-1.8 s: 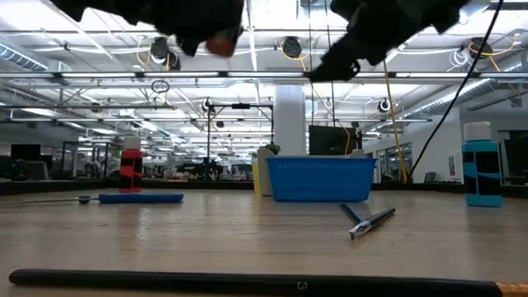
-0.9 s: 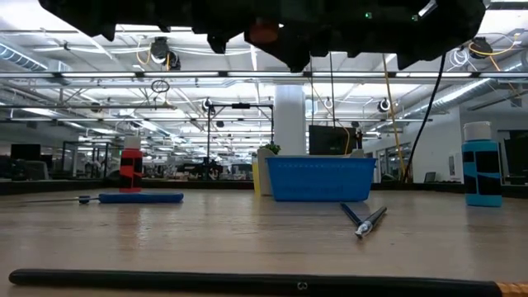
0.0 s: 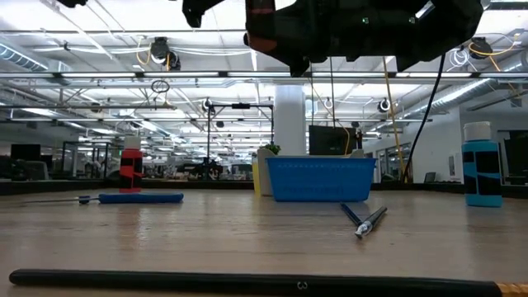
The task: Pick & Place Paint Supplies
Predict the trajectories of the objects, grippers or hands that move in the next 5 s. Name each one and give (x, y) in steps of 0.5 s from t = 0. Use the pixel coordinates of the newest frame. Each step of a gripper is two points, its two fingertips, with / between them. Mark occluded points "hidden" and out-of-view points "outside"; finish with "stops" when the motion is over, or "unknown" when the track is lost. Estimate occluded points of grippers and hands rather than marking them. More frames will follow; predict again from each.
brown paint bottle: (261, 17) (261, 19) (260, 25) (261, 25) (262, 18) (263, 11) (263, 12) (263, 12) (265, 20) (277, 43) (333, 106)
robot's left gripper: outside outside outside outside (267, 12)/outside outside outside outside outside (280, 17)/(283, 6) (345, 85)/(352, 80)
robot's right gripper: (244, 37)/(243, 46) (244, 43)/(244, 51) (245, 54)/(244, 61) (245, 52)/(244, 60) (244, 22)/(243, 32) (246, 26)/(245, 35) (246, 29)/(245, 39) (246, 36)/(245, 47) (270, 54)/(268, 63) (327, 29)/(324, 39) (333, 24)/(329, 34)

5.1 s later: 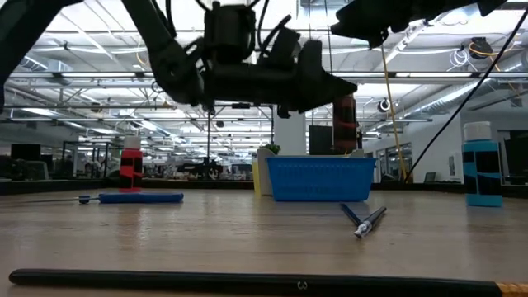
brown paint bottle: (344, 118) (343, 144) (340, 157) (336, 164) (333, 166) stops
robot's left gripper: (347, 89)/(354, 84) (346, 114)/(353, 111) (345, 125)/(352, 124) (343, 139)/(350, 138) (338, 134)/(352, 131) (317, 95)/(328, 87) (253, 134)/(261, 118) (231, 174)/(207, 143) (229, 167)/(219, 151) (221, 166)/(218, 145) (221, 165)/(220, 143)
robot's right gripper: (333, 24)/(330, 35) (333, 25)/(330, 36) (333, 23)/(329, 33) (332, 20)/(329, 31) (333, 23)/(329, 34) (333, 24)/(329, 35) (333, 22)/(329, 33) (349, 12)/(336, 30) outside (500, 273)/(498, 272) outside

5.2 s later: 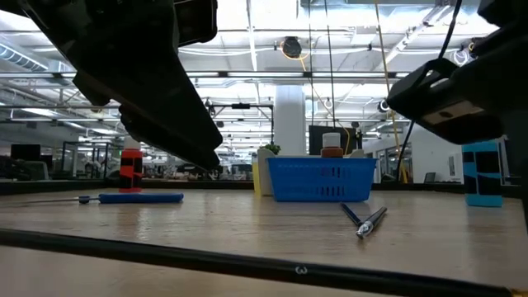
black size 3 paintbrush: (285, 270) (276, 269) (272, 269) (285, 266) (299, 177) (292, 26) (309, 92) (295, 123) hidden hidden hidden
black paintbrush with gold ferrule: (352, 215) (352, 215) (352, 215) (352, 215) (352, 215) (352, 215) (352, 215) (352, 215) (352, 215) (351, 215) (334, 215)
robot's left gripper: (221, 165)/(220, 144) (150, 145)/(82, 76) (150, 267)/outside outside (156, 139)/(154, 138) (244, 36)/(244, 35) (276, 92)/(276, 92) (275, 142)/(275, 142) (269, 146)/(273, 144) (267, 95)/(272, 85) (277, 61)/(280, 50)
robot's right gripper: outside outside outside outside outside/(489, 0) outside outside outside (348, 26)/(348, 26) (337, 37)/(337, 37) (348, 212)/(348, 212)

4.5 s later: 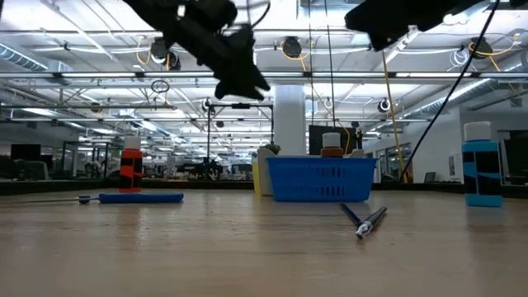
brown paint bottle: (332, 166) (332, 166) (332, 166) (336, 166) (347, 167) (340, 171) (319, 191) stops
black paintbrush with gold ferrule: (352, 215) (335, 215) (312, 214) (270, 214) (226, 215) (228, 215) (224, 215) (229, 215) (232, 212) (235, 209) (223, 209)
robot's left gripper: (265, 99)/(270, 89) (277, 62)/(280, 52) (270, 58)/(272, 43) (272, 50)/(274, 35) (264, 63)/(266, 48) (262, 65)/(264, 49) (262, 65)/(264, 49) (255, 73)/(256, 58) (232, 152)/(228, 155) (232, 188)/(233, 199) (199, 214)/(196, 222)
robot's right gripper: (341, 33)/(341, 33) (350, 210)/(350, 210) (322, 211)/(322, 211) (270, 224)/(270, 224) (271, 231)/(271, 231) (312, 178)/(312, 178) (348, 188)/(348, 188) (352, 196)/(352, 196) (334, 114)/(334, 114) (331, 103)/(331, 103) (332, 103)/(332, 103)

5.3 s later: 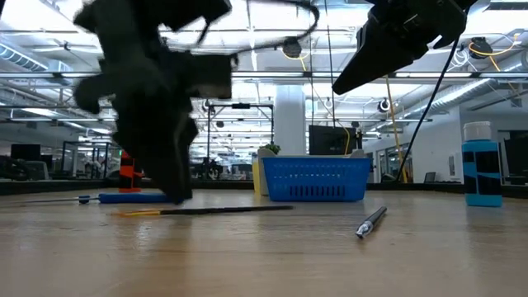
black paintbrush with gold ferrule: (206, 210) (216, 215) (215, 215) (285, 211) (266, 214) (263, 214) (260, 214) (259, 214) (253, 214) (247, 213) (244, 212)
paintbrush with silver ferrule: (371, 222) (371, 222) (371, 222) (374, 222) (420, 228) (402, 225) (407, 226) (409, 227) stops
robot's left gripper: (194, 202)/(187, 204) (194, 167)/(192, 167) (217, 217)/(217, 217) (156, 238)/(156, 238) (246, 131)/(246, 131) (263, 168)/(263, 168) (207, 208)/(207, 208) (235, 192)/(236, 192) (243, 186)/(244, 186) (249, 131)/(249, 131) (252, 129)/(252, 127)
robot's right gripper: (331, 103)/(331, 103) (332, 104)/(332, 104) (331, 102)/(331, 102) (331, 102)/(331, 102) (331, 102)/(331, 102) (337, 104)/(337, 104) (318, 175)/(318, 175) (313, 222)/(313, 222) (322, 258)/(322, 258) (322, 237)/(322, 237) (299, 215)/(299, 215)

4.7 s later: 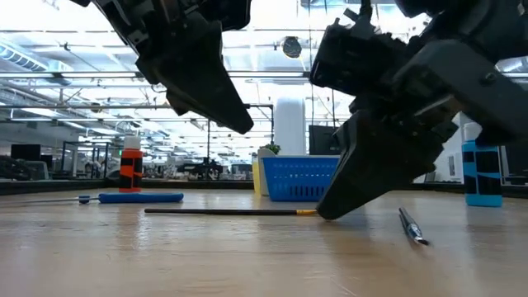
black paintbrush with gold ferrule: (245, 212) (243, 213) (242, 213) (240, 214) (235, 212) (233, 212) (232, 211) (230, 212) (235, 196) (249, 115) (258, 67)
robot's left gripper: (251, 129)/(251, 127) (252, 129)/(252, 127) (252, 129)/(252, 127) (252, 129)/(252, 127) (252, 129)/(252, 127) (221, 130)/(220, 125) (187, 184)/(186, 179) (173, 231)/(172, 237) (148, 248)/(148, 248) (176, 159)/(176, 159) (237, 90)/(237, 90)
robot's right gripper: (319, 237)/(319, 237) (295, 213)/(295, 213) (307, 225)/(307, 225) (315, 229)/(315, 229) (309, 225)/(309, 225) (317, 234)/(317, 234) (315, 234)/(315, 234) (314, 233)/(314, 233) (312, 232)/(312, 232) (308, 99)/(308, 99) (348, 39)/(348, 39)

